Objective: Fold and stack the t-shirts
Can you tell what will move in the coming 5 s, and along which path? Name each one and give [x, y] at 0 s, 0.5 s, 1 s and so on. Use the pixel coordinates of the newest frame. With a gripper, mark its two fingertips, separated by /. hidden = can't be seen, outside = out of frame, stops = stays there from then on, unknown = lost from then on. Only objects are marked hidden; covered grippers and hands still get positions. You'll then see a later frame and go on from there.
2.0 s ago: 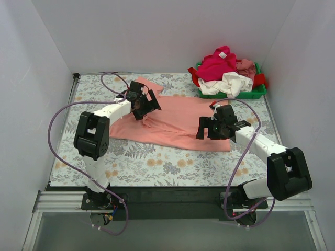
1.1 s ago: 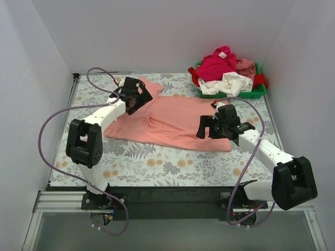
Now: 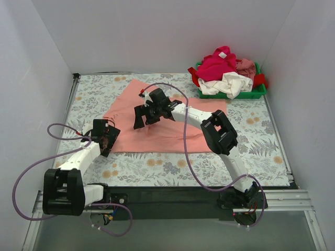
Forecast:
salmon pink t-shirt: [165, 122] [165, 122] [165, 122] [165, 122] [165, 122] [165, 122] [164, 124] [162, 136] [162, 136] [162, 136] [160, 139]
robot's left gripper: [109, 150]/[118, 133] [108, 150]/[117, 134] [114, 148]/[122, 132] [109, 150]/[117, 134] [110, 138]/[118, 121] [121, 132]/[132, 118] [117, 142]/[126, 127] [106, 159]/[113, 141] [111, 143]/[119, 126] [115, 145]/[124, 129] [109, 149]/[117, 133]
robot's right gripper: [134, 128]/[145, 124] [132, 128]/[142, 121] [134, 135]/[145, 130] [141, 127]/[152, 123] [169, 126]/[183, 121] [175, 137]/[189, 135] [175, 140]/[189, 137] [174, 156]/[187, 152] [174, 148]/[188, 144] [194, 137]/[209, 136] [200, 135]/[215, 135]

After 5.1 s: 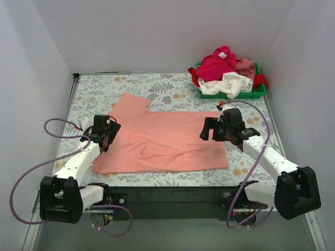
robot's left gripper: [108, 143]/[117, 127] [119, 100]/[132, 90] [121, 94]/[133, 90] [124, 94]/[128, 94] [126, 96]/[127, 95] [126, 100]/[127, 100] stops
robot's right gripper: [200, 136]/[216, 136] [201, 136]/[217, 136] [203, 138]/[219, 138] [204, 138]/[220, 138] [206, 130]/[223, 132] [211, 110]/[227, 112] [215, 114]/[231, 116] [213, 111]/[228, 114] [212, 110]/[226, 113] [217, 114]/[224, 116] [220, 114]/[221, 114]

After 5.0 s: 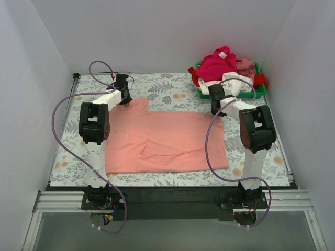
salmon pink t-shirt: [159, 139] [159, 139] [158, 140] [158, 143] [160, 147] [160, 149] stops
robot's left gripper: [125, 102]/[126, 102] [124, 103]/[124, 103] [120, 106]/[121, 105] [114, 113]/[115, 113] [104, 117]/[105, 117] [101, 127]/[102, 126] [102, 136]/[103, 135] [93, 156]/[97, 139] [112, 137]/[121, 121] [112, 137]/[121, 122] [111, 138]/[119, 123]
robot's right gripper: [220, 114]/[221, 114] [219, 113]/[219, 113] [219, 116]/[219, 116] [223, 123]/[223, 123] [226, 124]/[226, 124] [227, 127]/[227, 127] [226, 135]/[226, 135] [220, 138]/[233, 140] [187, 138]/[199, 134] [138, 136]/[145, 126] [128, 141]/[133, 133]

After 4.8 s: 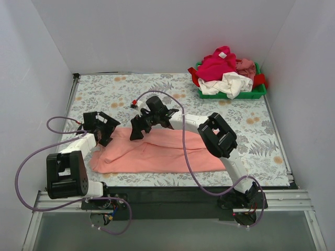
salmon pink t-shirt: [160, 150] [160, 150] [160, 150] [159, 150] [159, 151] [159, 151] [160, 148] [167, 134] [170, 126] stops
robot's left gripper: [112, 138]/[120, 123] [111, 138]/[119, 123] [109, 139]/[117, 124] [108, 140]/[116, 125] [107, 141]/[116, 126] [106, 136]/[114, 120] [125, 148]/[135, 133] [144, 105]/[154, 93] [163, 92]/[172, 82] [172, 89]/[178, 79] [172, 101]/[184, 94]
robot's right gripper: [130, 139]/[136, 131] [127, 143]/[132, 137] [129, 143]/[129, 143] [135, 151]/[135, 151] [145, 165]/[147, 160] [163, 143]/[174, 135] [189, 142]/[202, 141] [186, 150]/[198, 148] [171, 171]/[181, 163] [170, 173]/[180, 165] [179, 155]/[192, 149]

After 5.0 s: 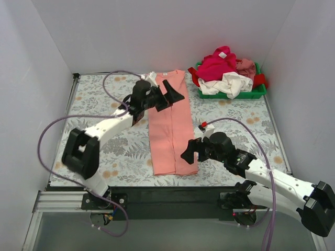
salmon pink t-shirt: [171, 124] [171, 124] [171, 124] [171, 124] [171, 124] [171, 125] [170, 116] [169, 109] stops
robot's left gripper: [172, 104]/[183, 97] [150, 160]/[164, 152] [148, 174]/[155, 169] [154, 175]/[157, 173] [153, 176]/[154, 176] [153, 174]/[154, 174] [159, 150]/[160, 150] [156, 122]/[156, 122] [153, 114]/[153, 113] [151, 113]/[154, 111] [145, 123]/[158, 114]
robot's right gripper: [181, 155]/[194, 150] [188, 162]/[202, 159] [188, 168]/[199, 166] [191, 171]/[197, 170] [197, 172]/[197, 172] [195, 175]/[195, 175] [188, 145]/[188, 145] [184, 115]/[184, 115] [182, 108]/[182, 108] [182, 106]/[185, 106] [183, 115]/[193, 116]

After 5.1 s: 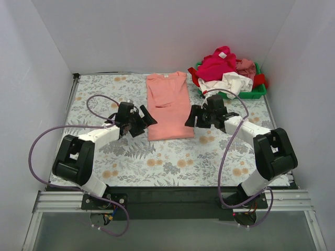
salmon pink t-shirt: [169, 106] [169, 106] [169, 106] [169, 106] [169, 109] [171, 127] [172, 129] [173, 121] [174, 116] [175, 113] [175, 109]
robot's left gripper: [145, 131]/[157, 122] [148, 139]/[155, 134] [150, 141]/[154, 139] [151, 141]/[152, 140] [149, 143]/[150, 143] [148, 163]/[148, 162] [147, 158]/[148, 158] [152, 127]/[153, 127] [151, 104]/[152, 103] [151, 94]/[152, 94] [149, 92]/[150, 92]
robot's right gripper: [185, 124]/[195, 125] [189, 135]/[195, 135] [190, 136]/[193, 136] [191, 136]/[191, 136] [191, 139]/[191, 139] [191, 163]/[191, 163] [188, 161]/[188, 161] [193, 129]/[193, 129] [196, 111]/[196, 111] [195, 97]/[195, 97] [191, 88]/[191, 88]

